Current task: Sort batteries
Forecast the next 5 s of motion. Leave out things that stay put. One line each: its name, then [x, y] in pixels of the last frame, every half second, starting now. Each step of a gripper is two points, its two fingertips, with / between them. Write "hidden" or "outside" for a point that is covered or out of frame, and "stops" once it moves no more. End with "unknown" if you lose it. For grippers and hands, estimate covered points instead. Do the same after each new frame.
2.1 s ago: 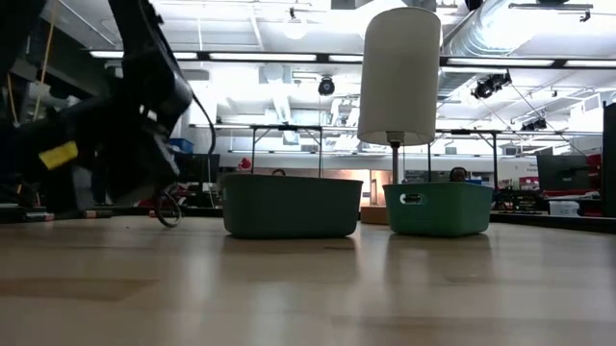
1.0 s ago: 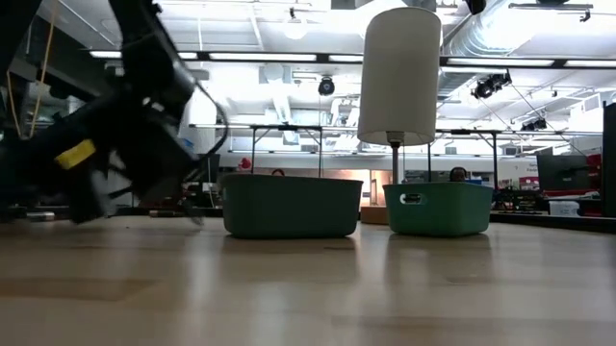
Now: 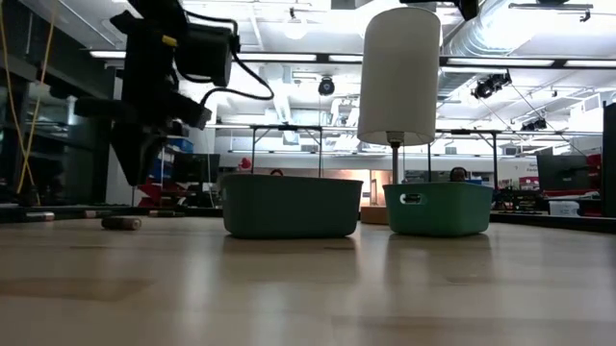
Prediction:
black and copper battery: [121, 223] [116, 224] [125, 222] [134, 221] [151, 220] [168, 218] [198, 192] [241, 148] hidden hidden hidden
robot's left gripper: [140, 184]/[135, 185] [134, 191]/[102, 192] [122, 222]/[89, 224] [210, 157]/[210, 157] [199, 166]/[198, 166] [181, 195]/[173, 198] [163, 234]/[158, 236] [242, 154]/[243, 153] [278, 136]/[281, 126] [186, 157]/[199, 162] [171, 192]/[183, 198]

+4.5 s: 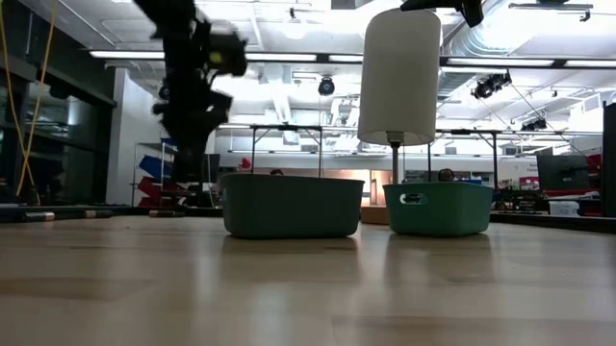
black and copper battery: [163, 213] [163, 213] [163, 213] [155, 214] [124, 215] [78, 218] [36, 220] [10, 221] [2, 222] hidden hidden
black and copper battery: [173, 213] [173, 213] [173, 213] [174, 214] [195, 199] [225, 177] hidden hidden hidden hidden hidden
large grey-green bin: [292, 206] [292, 206] [292, 206] [292, 206] [292, 206] [292, 206] [292, 206] [292, 206] [292, 206] [298, 206] [313, 206]
robot's left gripper: [186, 157]/[199, 162] [171, 192]/[183, 198] [183, 203]/[185, 207] [172, 221]/[172, 223] [184, 213]/[184, 213] [250, 160]/[250, 160] [275, 144]/[277, 139] [74, 169]/[62, 171] [12, 200]/outside outside [117, 192]/[114, 193]

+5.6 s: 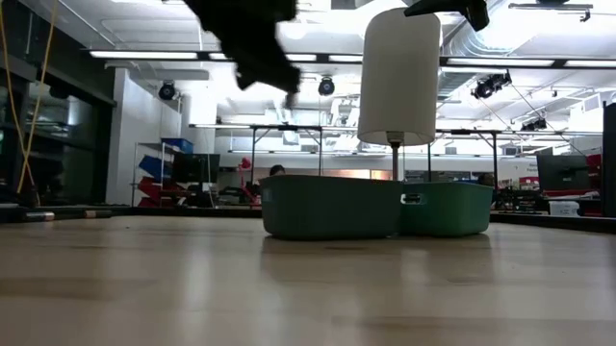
black and copper battery: [38, 217] [38, 217] [38, 217] [38, 217] [41, 217] [77, 217] [145, 217] [190, 217] [206, 218] [204, 218] [192, 216]
robot's left gripper: [296, 90]/[296, 87] [224, 147]/[232, 146] [56, 190]/[73, 201] [42, 201]/[42, 201] [31, 209]/[31, 209] [88, 199]/[88, 199] [152, 206]/[156, 206] [191, 214]/[207, 211] [191, 230]/[209, 228] [192, 231]/[206, 231] [191, 219]/[194, 219]
robot's right gripper: outside/[403, 14] outside/[405, 17] [396, 1]/[404, 20] [395, 0]/[402, 20] [398, 6]/[405, 24] stops

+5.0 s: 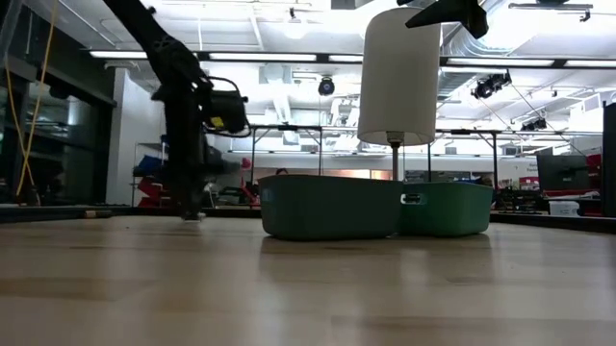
black and copper battery: [192, 216] [244, 159] [333, 128] hidden hidden hidden hidden hidden hidden hidden hidden
robot's left gripper: [191, 219]/[194, 219] [239, 163]/[241, 162] [323, 141]/[325, 137] [223, 134]/[233, 141] [100, 175]/[117, 182] [103, 194]/[115, 205] [108, 193]/[120, 201] [108, 207]/[112, 213] [109, 207]/[113, 212] [99, 204]/[103, 208] [108, 198]/[119, 202]
robot's right gripper: [397, 6]/[405, 26] [397, 6]/[405, 26] [396, 6]/[405, 25] [396, 6]/[405, 25] [395, 7]/[405, 26] [395, 8]/[405, 27] [395, 8]/[405, 27] [396, 10]/[406, 29] [396, 11]/[406, 30] [396, 8]/[406, 28] [385, 26]/[396, 45]

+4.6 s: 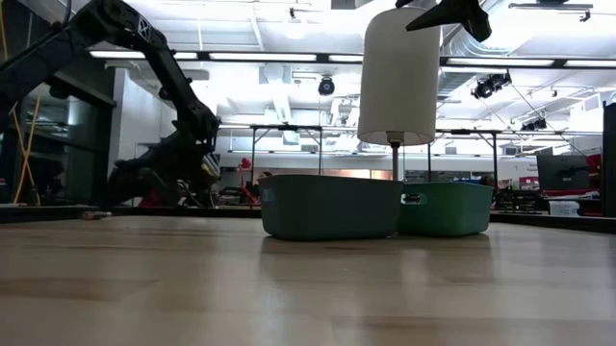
black and copper battery: [92, 215] [93, 215] [93, 215] [93, 215] [105, 215] [218, 190] hidden hidden hidden hidden hidden
robot's left gripper: [97, 202]/[101, 207] [111, 193]/[123, 197] [95, 199]/[113, 206] [82, 217]/[104, 221] [109, 218]/[113, 219] [224, 200]/[227, 199] [320, 127]/[325, 121] [213, 150]/[229, 151] [127, 180]/[141, 186] [117, 189]/[117, 190] [113, 206]/[113, 206]
robot's right gripper: [396, 9]/[405, 29] [383, 28]/[394, 47] [383, 27]/[393, 46] [383, 27]/[393, 46] [383, 26]/[393, 45] outside/[385, 4] outside outside outside outside/[385, 0] outside/[385, 15]

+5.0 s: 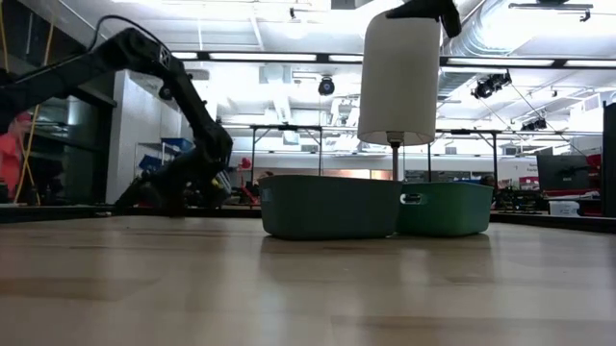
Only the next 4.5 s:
black and copper battery: [102, 214] [100, 214] [99, 214] [99, 214] [99, 214] [99, 214] [99, 214] [98, 214] [113, 215] [146, 215]
robot's left gripper: [113, 206]/[113, 206] [109, 220]/[109, 220] [146, 209]/[146, 209] [129, 190]/[129, 190] [145, 192]/[145, 192] [116, 195]/[116, 195] [103, 197]/[103, 197] [95, 208]/[95, 208] [98, 217]/[98, 217] [135, 198]/[135, 198]
robot's right gripper: outside/[385, 15] [375, 1]/[382, 21] [376, 13]/[383, 30] [376, 12]/[382, 29] [376, 14]/[382, 31] [378, 20]/[383, 36] stops

